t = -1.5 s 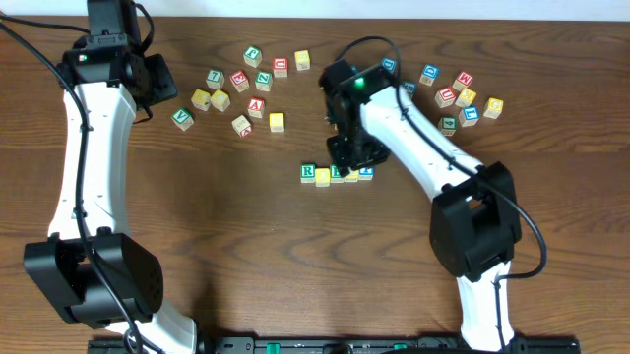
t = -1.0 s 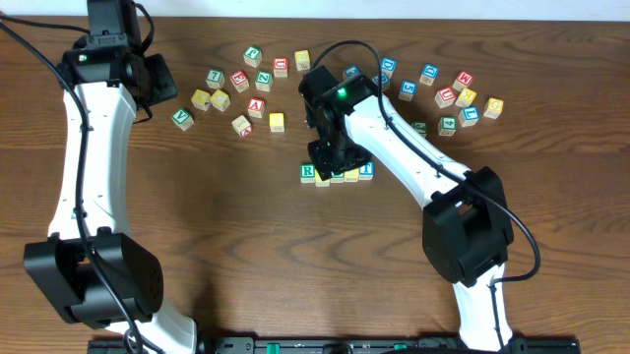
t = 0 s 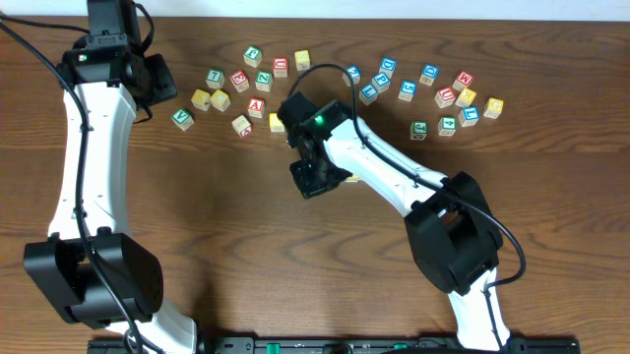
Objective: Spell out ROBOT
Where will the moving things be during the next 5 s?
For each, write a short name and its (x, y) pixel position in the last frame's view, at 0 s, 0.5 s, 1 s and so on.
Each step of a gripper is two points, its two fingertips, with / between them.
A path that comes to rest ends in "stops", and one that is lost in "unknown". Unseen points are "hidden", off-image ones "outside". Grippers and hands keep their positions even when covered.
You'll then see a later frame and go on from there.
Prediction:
robot's right gripper: (316, 190)/(316, 190) (319, 192)/(319, 192) (320, 187)/(320, 187) (314, 175)/(314, 175) (270, 155)/(270, 155) (272, 164)/(272, 164) (279, 166)/(280, 165) (290, 164)/(291, 164) (293, 166)/(293, 166) (303, 164)/(303, 164) (328, 150)/(328, 150)

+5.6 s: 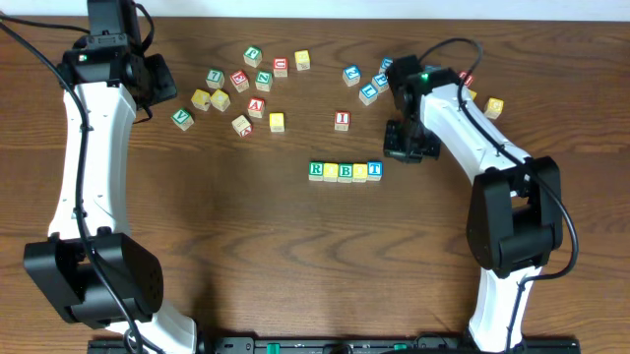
robot's right gripper: (405, 160)/(405, 160) (395, 172)/(395, 172) (390, 172)/(390, 172) (384, 170)/(384, 170) (382, 169)/(382, 169) (377, 155)/(378, 155) (372, 149)/(372, 149) stops

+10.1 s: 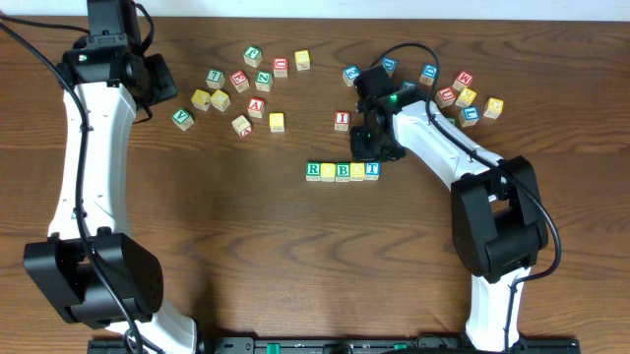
robot's right gripper: (366, 156)/(366, 156) (366, 157)/(366, 157) (365, 157)/(365, 157) (378, 131)/(381, 130) (376, 108)/(430, 106) (397, 109)/(455, 108) (453, 86)/(519, 89) (478, 145)/(539, 148) (461, 192)/(514, 193) (455, 198)/(506, 200) (453, 199)/(505, 200)

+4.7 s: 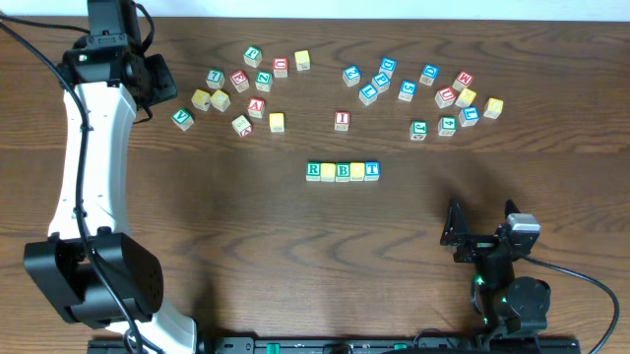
robot's left gripper: (138, 95)/(161, 87) (138, 95)/(161, 87) (138, 95)/(161, 87) (133, 92)/(157, 84) (114, 113)/(140, 103) (131, 188)/(157, 179) (145, 206)/(171, 200) stops

